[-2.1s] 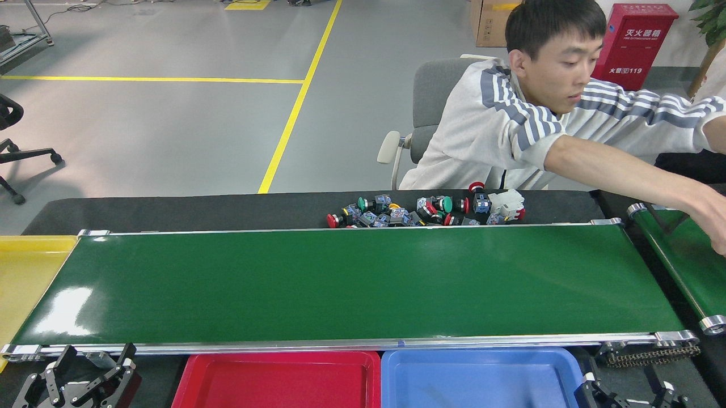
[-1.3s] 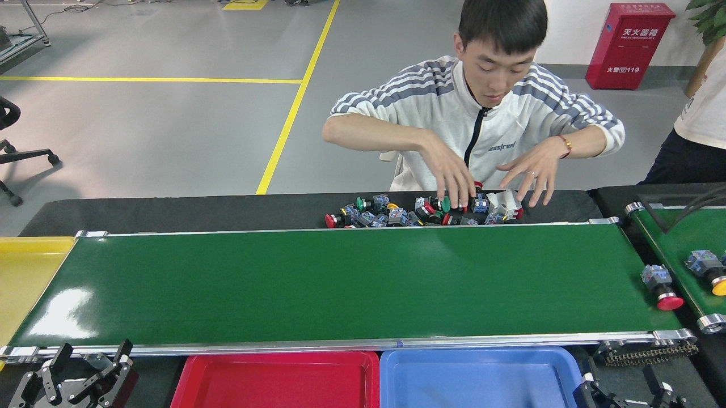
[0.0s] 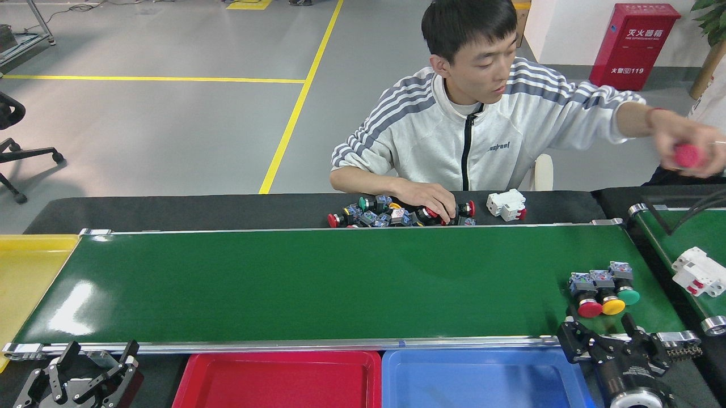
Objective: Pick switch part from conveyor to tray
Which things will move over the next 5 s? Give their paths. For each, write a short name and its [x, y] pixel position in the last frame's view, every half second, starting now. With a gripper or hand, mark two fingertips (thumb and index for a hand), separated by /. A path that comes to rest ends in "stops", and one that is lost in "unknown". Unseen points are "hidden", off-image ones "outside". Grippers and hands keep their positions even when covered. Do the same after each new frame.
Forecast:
red push-button switch: [584, 294] [560, 291] [553, 283] [518, 286] [404, 325] hidden hidden hidden hidden hidden hidden
yellow push-button switch: [606, 291] [578, 283] [570, 278] [533, 277] [398, 317] [319, 384] [316, 385] [318, 385] [321, 385] stops
green push-button switch: [624, 282] [603, 284] [588, 272] [569, 264] [545, 264] [529, 266] [497, 263] [476, 264] [457, 264] [437, 265] [413, 265]
white circuit breaker: [699, 273] [662, 285] [647, 295] [625, 297] [598, 297] [581, 299] [547, 296] [524, 297] [504, 298] [481, 296] [468, 298]
red push-button switch: [687, 155] [720, 225] [708, 230] [699, 241] [673, 255] [653, 281] [618, 277] [598, 278] [578, 279] [557, 280] [533, 281]
green push-button switch: [436, 211] [438, 211] [457, 207] [544, 199] [705, 235] [700, 252] [640, 266] [619, 267] [601, 269] [579, 270] [555, 269]
red push-button switch: [428, 214] [431, 214] [452, 206] [517, 172] hidden hidden [714, 271] [660, 288] [631, 295] [609, 296] [584, 297]
red push-button switch: [459, 220] [463, 220] [465, 220] hidden hidden hidden hidden [717, 269] [691, 285] [660, 310] [635, 311]
green push-button switch: hidden hidden hidden hidden hidden hidden hidden hidden hidden [699, 287] [652, 301]
white circuit breaker: [506, 205] [509, 206] [525, 200] [573, 176] hidden hidden hidden hidden hidden hidden [702, 279]
green push-button switch: [375, 204] [379, 204] [382, 204] [383, 204] [383, 204] [389, 204] [380, 204] [382, 204] [410, 205] [456, 206] hidden
red push-button switch: [459, 210] [463, 211] [460, 211] [429, 216] [429, 217] [434, 218] [425, 216] [428, 216] [442, 215] [463, 213] hidden
green push-button switch: [406, 219] [408, 219] [410, 219] [408, 219] [408, 219] [413, 220] [405, 219] [407, 219] [414, 220] [424, 221] [427, 221]
yellow push-button switch: [398, 212] [401, 212] [403, 212] [404, 212] [404, 212] [409, 212] [400, 212] [403, 212] [409, 210] [418, 207] [426, 207]
red push-button switch: [344, 216] [347, 216] [351, 216] [353, 216] [353, 216] [357, 216] [349, 216] [352, 216] [355, 216] stops
hand on the left: [437, 212]/[454, 216] [440, 212]/[458, 219] [459, 207]/[473, 216] [514, 185]/[506, 204] outside outside outside [422, 147]/[451, 153] [404, 204]/[392, 213] [430, 207]/[423, 218] [439, 209]/[433, 220]
hand on the right: [669, 161]/[703, 168] outside [551, 149]/[561, 166] [569, 168]/[585, 181] outside outside outside [531, 153]/[541, 165] [436, 205]/[449, 217] [450, 204]/[458, 214] outside
robot's right gripper: [625, 317]/[573, 310] [598, 303]/[549, 298] [591, 284]/[557, 280] [550, 276]/[549, 276] [382, 340]/[381, 341] [338, 367]/outside [530, 351]/[480, 356] [576, 332]/[525, 332] [550, 316]/[504, 323] [499, 302]/[469, 309] [470, 307]/[469, 307]

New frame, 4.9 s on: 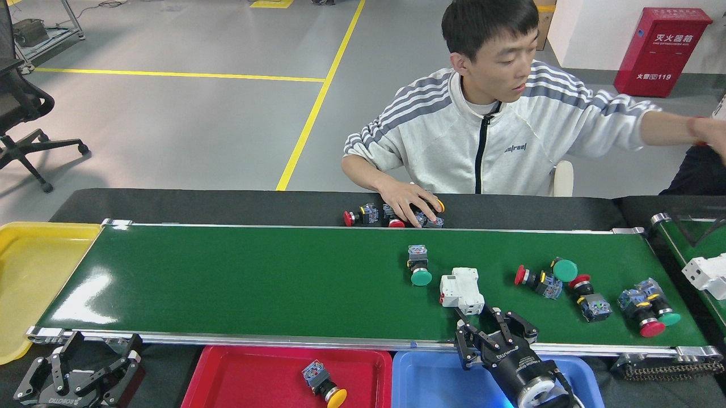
green push-button switch: [419, 265] [391, 264] [367, 264] [341, 264] [319, 263] [300, 261] [329, 280] [330, 380] [320, 395] [314, 400] [313, 401]
white circuit breaker: [462, 291] [497, 331] [564, 399] [558, 398] [556, 398] [553, 400] [557, 402] stops
red push-button switch: [539, 281] [510, 279] [485, 279] [457, 277] [434, 277] [413, 277] [398, 275] [380, 276] [359, 275] [334, 274] [309, 273]
green push-button switch: [560, 270] [531, 267] [507, 266] [481, 264] [458, 264] [437, 264] [423, 264] [401, 264] [373, 260] [347, 260] [323, 259]
red push-button switch: [590, 297] [560, 295] [534, 295] [506, 292] [480, 291] [460, 291] [455, 288] [408, 304] [329, 362] [308, 384] [306, 388]
red push-button switch: [641, 312] [610, 308] [584, 308] [555, 305] [529, 304] [510, 296] [496, 292] [477, 294] [455, 295] [429, 294] [402, 292]
green push-button switch: [658, 301] [627, 297] [601, 297] [572, 294] [546, 294] [535, 295] [521, 295] [502, 296] [480, 296] [453, 295] [427, 293]
white circuit breaker: [710, 275] [666, 296] [643, 298] [611, 292] [586, 291] [567, 293] [551, 298] [532, 299] [509, 300] [481, 299] [454, 297]
green push-button switch: hidden hidden [716, 235] [706, 244] [699, 253] [659, 259] [649, 264] [633, 267] [612, 267] [586, 265] [560, 263]
red push-button switch: hidden hidden hidden [721, 223] [709, 228] [704, 238] [704, 256] [669, 261] [644, 259] [615, 257] [588, 255]
green push-button switch: [428, 221] [424, 221] [430, 219] [431, 209] hidden hidden hidden hidden [659, 304] [636, 301] [608, 299]
yellow push-button switch: [427, 207] [423, 207] [447, 194] [400, 163] [474, 159] hidden hidden hidden [723, 281] [672, 299] [636, 306]
green push-button switch: [371, 213] [365, 213] [365, 213] [360, 213] [361, 213] [365, 212] [374, 212] [389, 210] [420, 206] hidden [717, 269]
red push-button switch: [361, 216] [355, 216] [355, 216] [349, 216] [352, 216] [356, 215] [365, 215] [382, 214] [419, 210] hidden hidden
red push-button switch: [392, 216] [387, 216] [387, 216] [382, 216] [383, 216] [387, 215] [397, 215] [408, 215] [431, 213] hidden hidden
hand on the left: [440, 209]/[434, 220] [435, 208]/[427, 221] [452, 197]/[447, 210] [406, 165]/[405, 178] [474, 150]/[480, 170] outside outside [479, 143]/[487, 163] [422, 181]/[430, 202] [412, 189]/[420, 210] [413, 189]/[422, 210]
hand on the right: outside outside [477, 186]/[483, 199] [423, 201]/[439, 213] outside outside [684, 165]/[694, 173] [497, 186]/[507, 200] [427, 196]/[434, 215] outside outside
robot's left gripper: [83, 335]/[138, 338] [82, 341]/[137, 345] [173, 297]/[221, 311] [285, 266]/[329, 276] [289, 264]/[332, 273] [297, 258]/[307, 259] [336, 280]/[338, 281] [291, 362]/[328, 400] [149, 338]/[201, 346] [156, 349]/[206, 360] [250, 280]/[293, 298]
robot's right gripper: [472, 306]/[471, 307] [520, 353]/[517, 355] [633, 405]/outside [584, 341]/[534, 335] [524, 303]/[477, 302] [498, 302]/[453, 303] [460, 296]/[459, 296] [395, 317]/[391, 319] [366, 349]/[325, 387] [532, 364]/[477, 361] [498, 319]/[447, 320]

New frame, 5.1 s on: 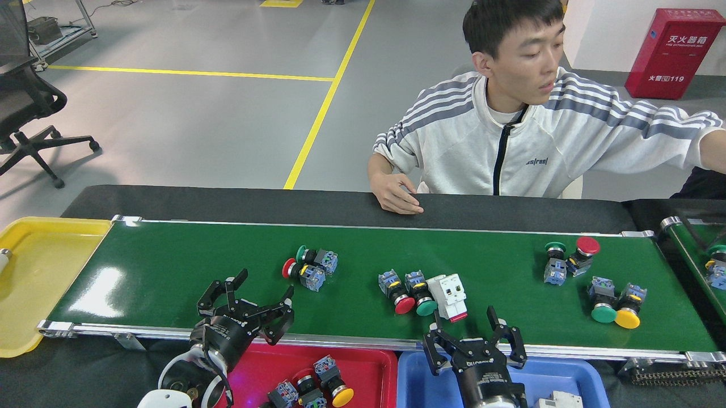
red push-button switch: [279, 399] [279, 398] [270, 400] [263, 402] [272, 400] [282, 397] [292, 393] [288, 395] [278, 399] [268, 403] [265, 404]
yellow push-button switch: [332, 381] [332, 380] [323, 382] [316, 383] [326, 381] [338, 380] [350, 380] [346, 380] stops
green push-button switch: [313, 401] [313, 401] [304, 403] [297, 404] [306, 403] [320, 402] [336, 403] [332, 404] hidden hidden hidden
white circuit breaker: [559, 403] [557, 403] [549, 399] [544, 396] [555, 400] [563, 402] hidden [571, 406] [568, 406] [562, 404] [561, 404]
red push-button switch: [303, 273] [280, 271] [250, 271] [232, 272] [267, 301] [304, 346] hidden hidden hidden hidden hidden
green push-button switch: [318, 258] [295, 257] [268, 257] [259, 261] [288, 266] [291, 262] [286, 257] [259, 257] [232, 257] [202, 259] [181, 256]
red push-button switch: [306, 388] [306, 387] [298, 389] [290, 391] [299, 389] [312, 386] [324, 383] [320, 384] [326, 389] stops
red push-button switch: [396, 291] [370, 290] [335, 291] [303, 294] [296, 295] [290, 291] [283, 286] [255, 285] [227, 286] [196, 286] [199, 289]
green push-button switch: [421, 292] [393, 288] [358, 287] [325, 289] [315, 289] [309, 286] [302, 281] [274, 281] [246, 281] [215, 282] [217, 290]
white circuit breaker: [448, 297] [436, 291] [444, 343] [456, 402] hidden hidden hidden hidden hidden hidden hidden
green push-button switch: [555, 263] [530, 261] [494, 257] [459, 253] [449, 256] [444, 259] [438, 261] [410, 258] [383, 256] [352, 255] [326, 254]
red push-button switch: [582, 255] [556, 254] [519, 250] [484, 246] [474, 250] [469, 253] [463, 255] [436, 253] [407, 250] [376, 249] [350, 248]
green push-button switch: [602, 299] [575, 297] [538, 291] [501, 286] [489, 291] [483, 292] [476, 289] [408, 312] [326, 350] [287, 370] [284, 372]
yellow push-button switch: [630, 306] [602, 304] [563, 296] [526, 290] [515, 296] [508, 298] [497, 292] [425, 303] [342, 337] [302, 357] [299, 357]
green push-button switch: [717, 269] [688, 284] [651, 286] [613, 283] [605, 292] [601, 301] [596, 310] [565, 305] [534, 300] [501, 295] [472, 293]
red push-button switch: hidden hidden hidden [678, 251] [654, 279] [641, 294] [638, 305] [606, 299] [574, 294] [541, 289] [512, 286]
red push-button switch: hidden hidden hidden [695, 301] [677, 339] [680, 358] [686, 380] hidden hidden hidden [580, 243]
hand on the left: [413, 189]/[422, 210] [413, 189]/[421, 210] [433, 181]/[438, 198] [457, 172]/[459, 186] [472, 175]/[474, 189] [493, 178]/[496, 193] [513, 181]/[516, 197] [507, 179]/[511, 195] [501, 178]/[505, 193] [491, 176]/[495, 191] [488, 178]/[492, 191]
hand on the right: outside [694, 127]/[715, 125] [557, 149]/[571, 155] [463, 174]/[464, 187] [477, 177]/[478, 190] [498, 181]/[499, 195] [519, 186]/[521, 199] [523, 175]/[527, 187] outside outside [537, 193]/[565, 214]
robot's left gripper: [249, 274]/[291, 291] [255, 274]/[294, 289] [238, 274]/[278, 285] [221, 274]/[234, 274] [271, 310]/[282, 317] [274, 339]/[310, 374] [176, 322]/[227, 327] [221, 304]/[269, 315] [214, 279]/[260, 284] [186, 284]/[231, 284] [191, 277]/[199, 276]
robot's right gripper: [490, 310]/[441, 313] [437, 286]/[436, 286] [471, 322]/[465, 326] [500, 343]/[459, 363] [569, 335]/[516, 324] [522, 317]/[472, 314] [499, 292]/[472, 291] [448, 288]/[447, 289] [350, 342]/[311, 384] [472, 324]/[420, 330] [530, 341]/[475, 331]

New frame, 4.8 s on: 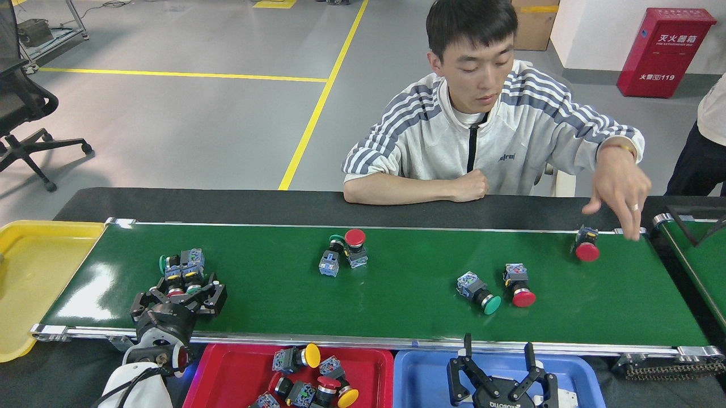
red push-button switch: [262, 405] [270, 403] hidden [282, 399] [279, 400] [270, 402] hidden hidden hidden hidden [259, 406]
yellow push-button switch: [338, 382] [346, 381] [355, 381] [364, 380] [361, 381] [352, 383] [337, 383] [311, 387] [301, 389] [321, 386] [339, 383]
white circuit breaker: [558, 402] [564, 405] hidden hidden hidden hidden [554, 403] [525, 390] [517, 385] [539, 395] [559, 402]
green push-button switch: [181, 261] [180, 251] [176, 243] [171, 235] [148, 234] [114, 242] [59, 264] hidden hidden [17, 286] [44, 270]
red push-button switch: [324, 394] [332, 393] [343, 393] [351, 391] [348, 392] [341, 393] [329, 395] [304, 399] [297, 400] [315, 398] [333, 396]
red push-button switch: [175, 284] [232, 295] [261, 355] [256, 378] [249, 382] [242, 385] [226, 393] [198, 403] [189, 406] [209, 401] [223, 393]
green push-button switch: [194, 283] [248, 299] [293, 370] [318, 384] [316, 385] [308, 384] [291, 387] [265, 398] [258, 401] [276, 395] [296, 389]
green push-button switch: [331, 255] [318, 253] [310, 251] [299, 247] [275, 246] [243, 248] [197, 255] [126, 275] [107, 285] [186, 329] [257, 367]
red push-button switch: [355, 248] [342, 247] [333, 244] [323, 240] [297, 238] [264, 239] [218, 245] [157, 260] [132, 266] [173, 270] [185, 260]
green push-button switch: [281, 372] [288, 372] [299, 369] hidden hidden hidden hidden hidden hidden hidden hidden
yellow push-button switch: [296, 358] [304, 356] [314, 357] [323, 355] [320, 356] [311, 358] [295, 363] [264, 375] [255, 380] [275, 371] [296, 365]
green push-button switch: [479, 292] [463, 294] [453, 290] [448, 274] [385, 283] [338, 341] [308, 398] hidden [270, 407] [290, 405] [309, 402]
red push-button switch: [518, 284] [503, 287] [491, 284] [474, 264] [450, 257] [418, 253] [375, 250] [313, 255] [279, 258] [282, 255] [286, 250]
red push-button switch: [586, 244] [572, 243] [565, 246] [562, 260] [540, 264] [507, 260] [461, 252] [398, 248] [365, 248] [368, 250] [371, 249]
hand on the left: [482, 175]/[485, 189] [495, 183]/[500, 194] [511, 182]/[516, 197] [522, 184]/[530, 200] [515, 186]/[525, 201] [501, 185]/[513, 199] [476, 180]/[487, 193] [427, 178]/[438, 188] [410, 178]/[423, 185] [237, 160]/[245, 169] [85, 245]/[65, 245]
hand on the right: [585, 211]/[630, 237] [471, 169]/[479, 183] [516, 187]/[524, 202] [524, 178]/[529, 193] [509, 174]/[517, 190] [492, 172]/[503, 189] [464, 168]/[476, 185] [413, 166]/[426, 181] [387, 166]/[398, 176] [407, 200]/[412, 204] [417, 209]/[432, 207]
robot's left gripper: [176, 279]/[209, 277] [235, 286]/[242, 287] [271, 327]/[303, 358] [152, 312]/[199, 312] [151, 319]/[198, 325] [173, 267]/[216, 277] [169, 263]/[210, 270] [103, 276]/[143, 274] [116, 287]/[119, 287] [197, 317]/[204, 322] [218, 345]/[249, 379]
robot's right gripper: [528, 347]/[473, 338] [517, 317]/[465, 309] [502, 305]/[454, 299] [469, 281]/[463, 281] [444, 275]/[443, 275] [340, 331]/[295, 365] [459, 293]/[409, 300] [578, 309]/[530, 309] [573, 312]/[526, 313] [617, 335]/[566, 331] [637, 338]/[584, 333]

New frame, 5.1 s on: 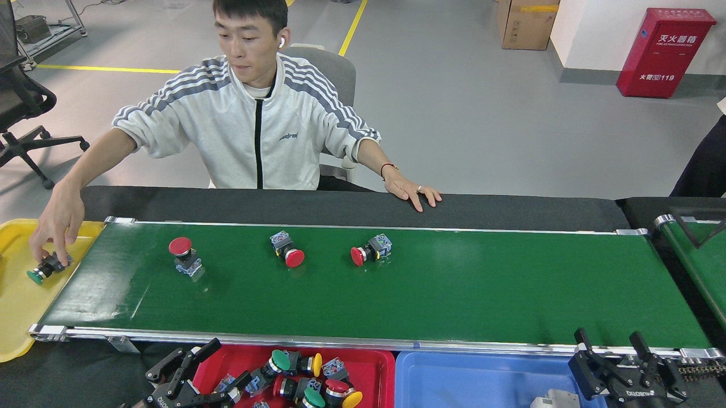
yellow push-button switch: [341, 383] [340, 384] [329, 385] [305, 390] [290, 394] [309, 388] [320, 386] [319, 387] [315, 388] [311, 388] [294, 391]
white circuit breaker: [561, 403] [559, 403] [549, 399] [521, 388] [504, 381] [525, 389] [538, 396] [537, 395] [533, 393] [527, 391] [509, 383]
green push-button switch: [49, 267] [154, 210] [178, 198] [137, 215] [108, 228] [167, 195] [259, 190] hidden [289, 190] [305, 192] hidden
red push-button switch: [336, 396] [333, 396] [323, 398] [299, 402] [286, 404] [303, 401] [314, 399] [314, 399] [311, 400] [306, 401] [294, 402]
red push-button switch: [225, 392] [222, 394] [210, 400] hidden hidden [189, 406] [202, 403] [200, 404] [195, 405] [195, 405] hidden
green push-button switch: [298, 389] [296, 390] [285, 394] [261, 402] [251, 406] [266, 400] [277, 398] [276, 398] [272, 399] [268, 400] [256, 403]
green push-button switch: [267, 372] [262, 374] [250, 380] [226, 392] [211, 399] [231, 389] [241, 384] [240, 385] [236, 386] [231, 389] [215, 396]
red push-button switch: [186, 258] [161, 260] [119, 268] [46, 294] [9, 308] [68, 304] [200, 385] hidden hidden hidden hidden
yellow push-button switch: [298, 364] [296, 365] [285, 369] [260, 380] [245, 387] [264, 377] [276, 373] [275, 373] [271, 375] [266, 377] [248, 384]
green push-button switch: [312, 401] [309, 402] [298, 404] hidden hidden [279, 407] [290, 406] [289, 406] [285, 407] [285, 407] hidden
red push-button switch: [287, 249] [262, 249] [224, 255] [163, 271] [113, 287] [120, 273] [120, 264] [93, 267] [62, 271] [47, 272] hidden
red push-button switch: [371, 249] [347, 249] [309, 252] [253, 261] [207, 271] [210, 264] [207, 259] [180, 262] [151, 266] [120, 271] [70, 287]
hand on the left: [65, 260]/[41, 258] [162, 202]/[146, 210] [188, 189]/[169, 198] [148, 205]/[127, 215] [120, 218]/[96, 228] [164, 189]/[160, 200] [245, 190]/[254, 195] outside outside outside outside
hand on the right: [419, 210]/[434, 206] outside outside outside outside outside [238, 189]/[276, 194] outside [280, 188]/[304, 191] [299, 189]/[311, 192] outside
robot's left gripper: [218, 345]/[249, 378] [110, 332]/[162, 331] [80, 300]/[131, 299] [21, 303]/[74, 294] outside/[4, 310] [75, 264]/[78, 264] [221, 389]/outside [166, 372]/[211, 386] [67, 368]/[124, 360] [69, 286]/[117, 286] [42, 308]/[90, 301]
robot's right gripper: [635, 337]/[583, 333] [638, 340]/[584, 338] [638, 356]/[584, 354] [630, 344]/[576, 344] [583, 315]/[533, 321] [609, 318]/[557, 321] [629, 326]/[575, 326] [629, 330]/[575, 330] [625, 332]/[572, 331] [626, 332]/[573, 331] [594, 310]/[543, 314]

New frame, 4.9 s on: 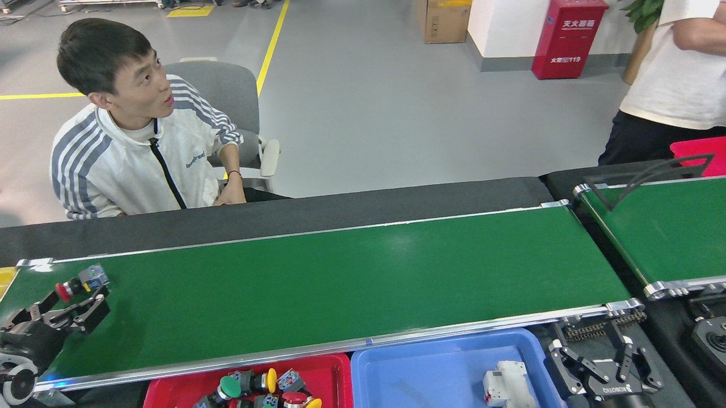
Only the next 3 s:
yellow push-button switch: [298, 390] [275, 398] [255, 404] [261, 403] [275, 399] [304, 391] [317, 388]
white circuit breaker: [514, 385] [485, 372] [463, 363] [470, 365] [485, 371] [517, 386] [534, 393]
green push-button switch: hidden hidden hidden [320, 192] [357, 186] [429, 165] [532, 103]
red push-button switch: [294, 402] hidden hidden hidden [281, 406] [298, 403] [312, 401]
green push-button switch: [256, 403] hidden hidden hidden hidden [264, 402] [275, 399]
green push-button switch: [219, 394] [195, 404] hidden [186, 407] [196, 404] [223, 394] [238, 387]
yellow push-button switch: [253, 382] [228, 395] [209, 404] [216, 402] [229, 396] [257, 383] [273, 376]
red push-button switch: [82, 282] [19, 310] [0, 326] [24, 309] [93, 268] [181, 218] [208, 208]
hand on the left: outside outside outside [322, 187]/[318, 194] [358, 182]/[352, 189] [436, 157]/[427, 172] [534, 95]/[533, 113]
hand on the right: outside [248, 187]/[256, 181] [275, 172]/[283, 168] [325, 155]/[333, 152] [375, 137]/[383, 134] [435, 129]/[441, 126] [535, 86]/[541, 91]
robot's left gripper: [56, 299]/[102, 294] outside/[47, 314] outside/[12, 322] outside/[10, 319] [54, 310]/[61, 308] [100, 306]/[148, 316] [57, 356]/[115, 348]
robot's right gripper: [607, 322]/[555, 323] [561, 297]/[513, 304] [523, 277]/[478, 289] [519, 278]/[474, 290] [524, 287]/[479, 298] [567, 304]/[519, 309] [607, 331]/[555, 333]

